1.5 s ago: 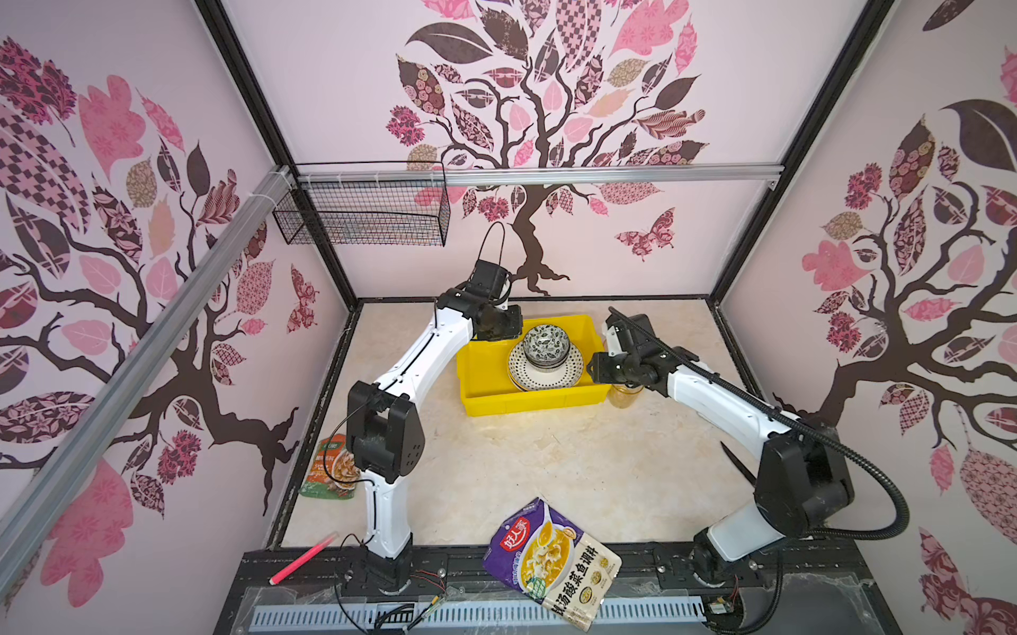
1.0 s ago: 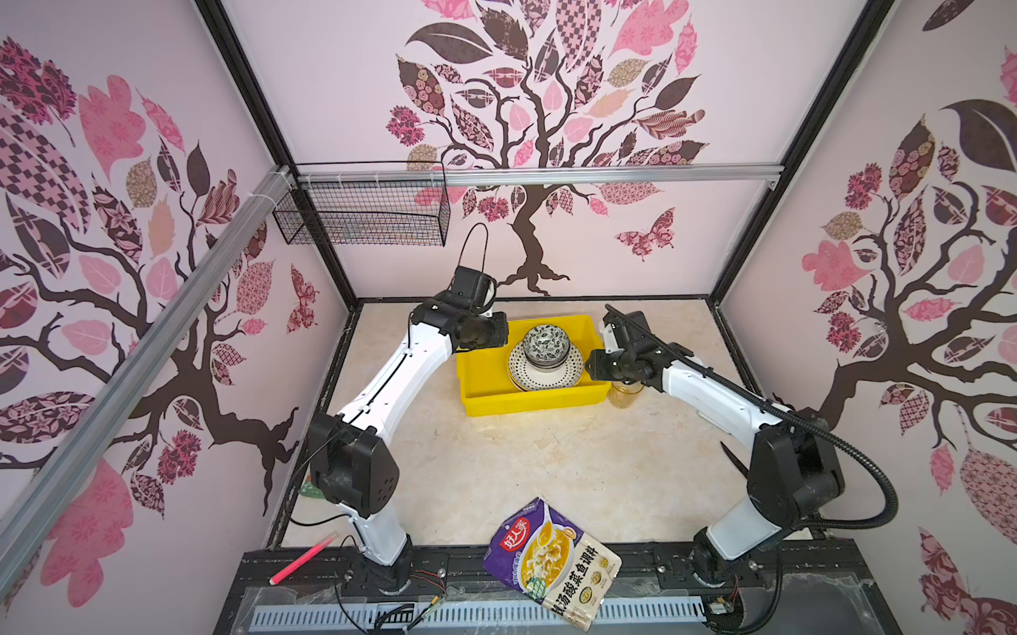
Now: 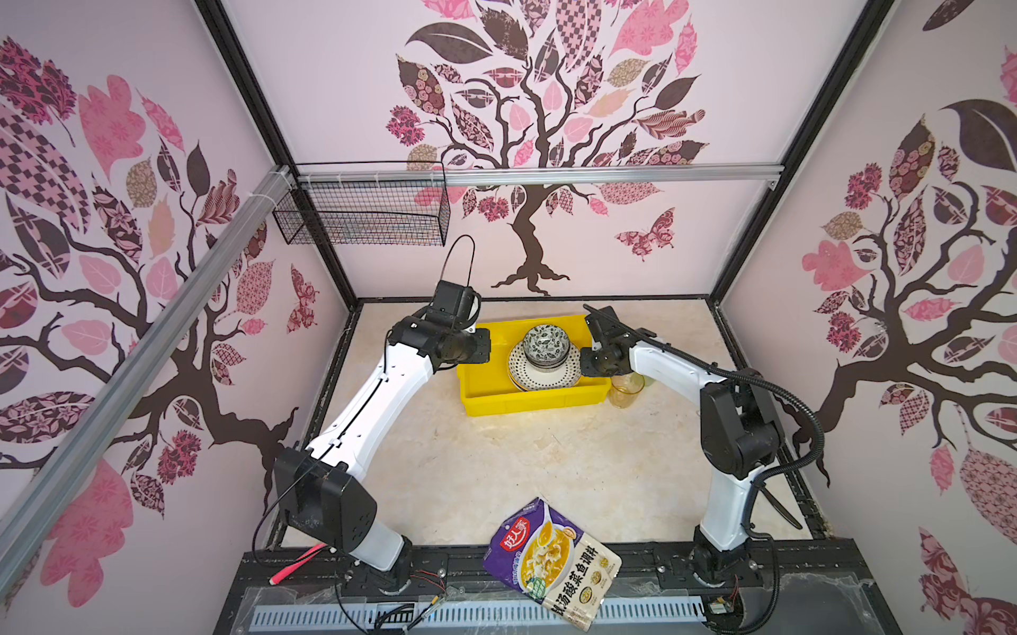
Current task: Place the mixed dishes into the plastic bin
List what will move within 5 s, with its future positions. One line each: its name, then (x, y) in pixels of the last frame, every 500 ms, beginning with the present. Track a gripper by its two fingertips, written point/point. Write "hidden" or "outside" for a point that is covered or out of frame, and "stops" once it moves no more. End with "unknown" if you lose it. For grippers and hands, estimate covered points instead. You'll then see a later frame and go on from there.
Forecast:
white dotted plate: (545, 365) (543, 365) (542, 365) (529, 362) (521, 362) (521, 362) (521, 362) (521, 362) (520, 360) (520, 360) (503, 361)
black and white patterned bowl: (545, 346) (543, 345) (542, 344) (531, 343) (523, 341) (523, 341) (523, 341) (522, 341) (520, 340) (520, 340) (507, 342)
robot's left gripper: (475, 348)/(485, 348) (472, 350)/(482, 350) (471, 351)/(481, 351) (470, 354)/(479, 354) (440, 357)/(451, 355) (429, 371)/(444, 366) (437, 378)/(450, 373) (445, 378)/(451, 377) stops
robot's right gripper: (588, 367)/(593, 367) (584, 375)/(589, 375) (579, 376)/(584, 376) (565, 376)/(570, 375) (558, 376)/(563, 375) (558, 375)/(563, 375) (558, 375)/(563, 374) (557, 374)/(563, 373) (556, 369)/(561, 369) (555, 371)/(561, 370) (533, 374)/(539, 373)

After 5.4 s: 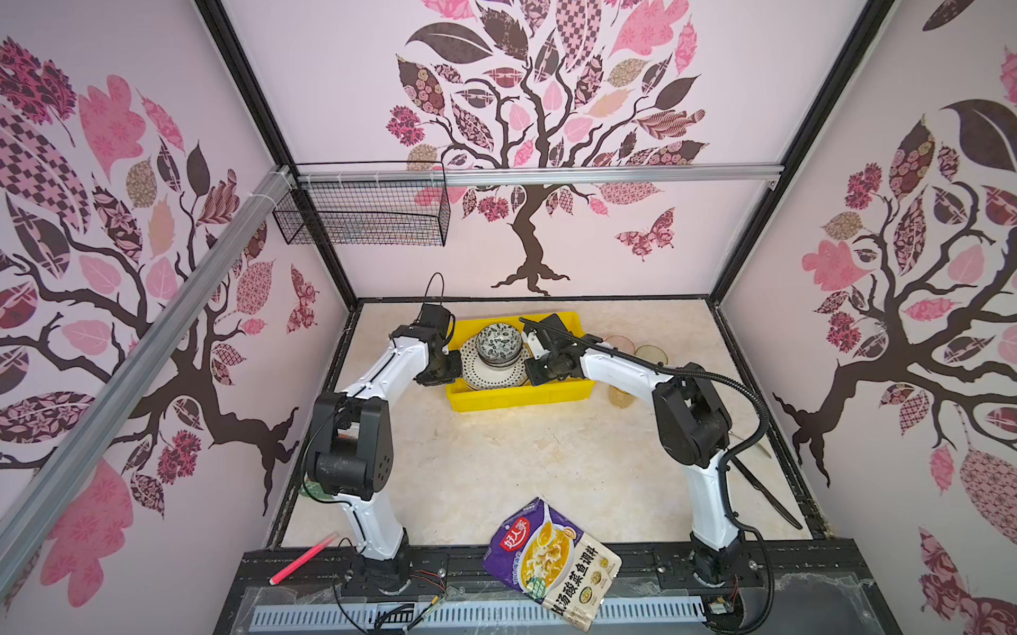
robot's left gripper: (448, 379)/(453, 378) (450, 381)/(459, 379) (443, 377)/(455, 375) (435, 368)/(448, 367) (432, 365)/(446, 364) stops
robot's right gripper: (527, 375)/(532, 373) (541, 365)/(548, 363) (563, 350)/(574, 348) (600, 344)/(613, 344) (654, 351)/(667, 355) (666, 355)/(679, 360) (663, 359)/(674, 363) (662, 361)/(671, 364) (665, 364)/(666, 364) (667, 366)/(669, 367) (674, 351)/(675, 351)

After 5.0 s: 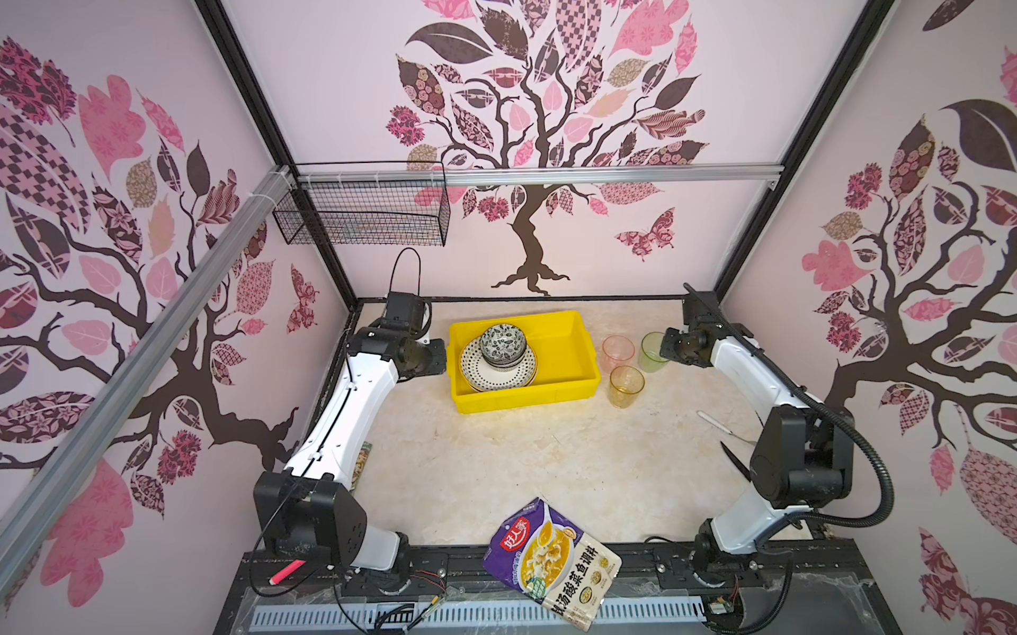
green translucent cup: (653, 352) (649, 333) (627, 321) (586, 317) (562, 328) (558, 331) (556, 324) (558, 333) (560, 339) stops
robot's right gripper: (674, 351)/(675, 351) (676, 332)/(678, 332) (644, 313)/(645, 313) (604, 313)/(606, 314) (578, 325)/(579, 325) (574, 327)/(576, 327) (572, 319)/(574, 319) (574, 329)/(576, 329) stops

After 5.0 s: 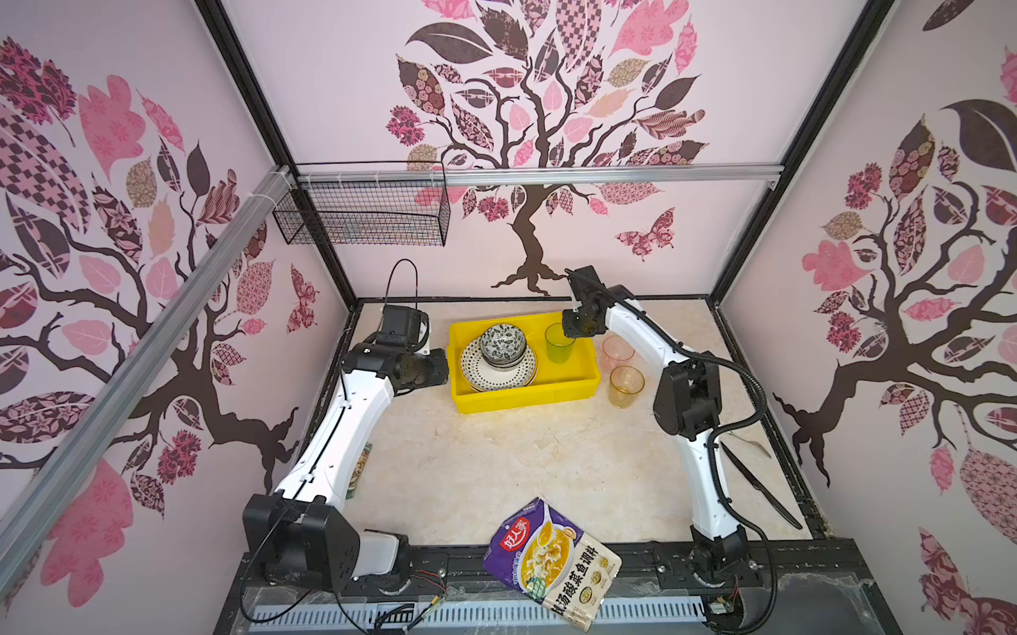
robot's right gripper: (570, 330)/(575, 330) (571, 339)/(576, 339) (576, 322)/(582, 322) (603, 317)/(610, 318) (618, 325)/(625, 326) (637, 335)/(644, 337) (633, 343)/(643, 346) (633, 348)/(643, 351) (632, 348)/(640, 350) stops

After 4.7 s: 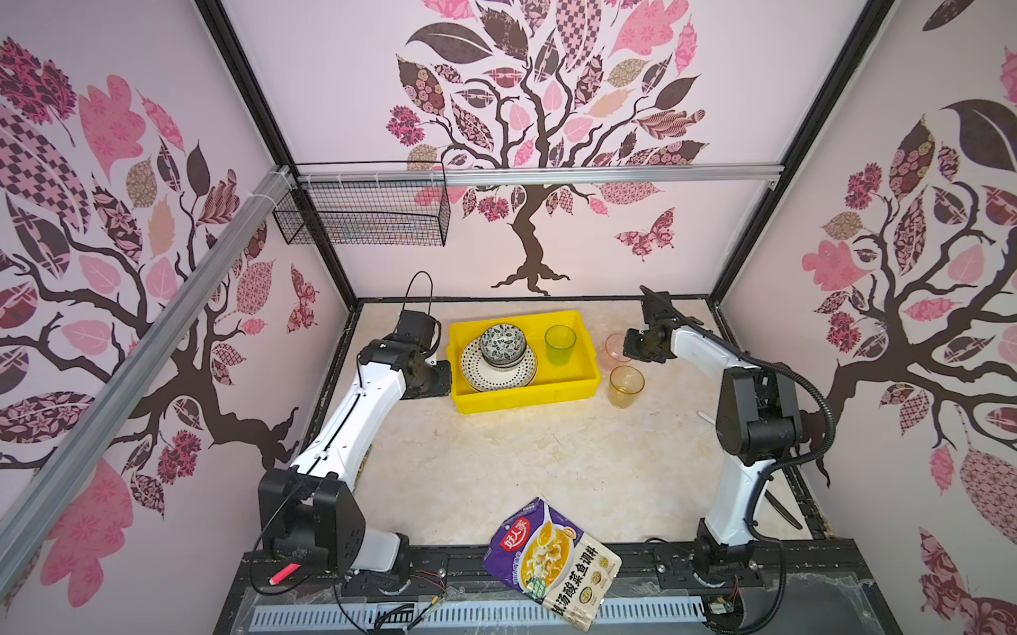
pink translucent cup: (615, 351) (616, 350) (617, 345) (612, 328) (599, 315) (584, 310) (570, 311) (567, 317) (565, 321) stops
robot's right gripper: (632, 351)/(634, 352) (633, 351)/(634, 352) (634, 348)/(636, 348) (633, 327)/(635, 327) (616, 314)/(618, 315) (602, 307)/(604, 307) (585, 309)/(587, 309) (582, 312)/(584, 312) (580, 316)/(582, 316) stops

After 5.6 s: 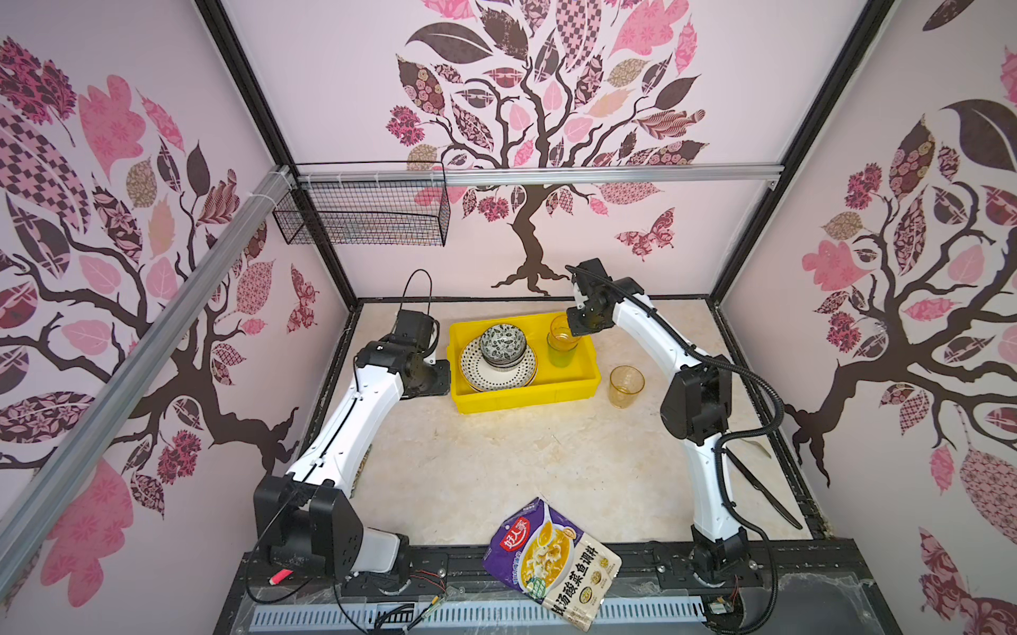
robot's right gripper: (578, 327)/(579, 327) (577, 329)/(578, 328) (574, 325)/(576, 325) (571, 324)/(577, 323) (568, 325)/(576, 323) (567, 316)/(578, 314) (576, 325)/(587, 323) (597, 326)/(609, 325) (619, 338)/(631, 339) (636, 359)/(649, 361) (644, 376)/(656, 378)

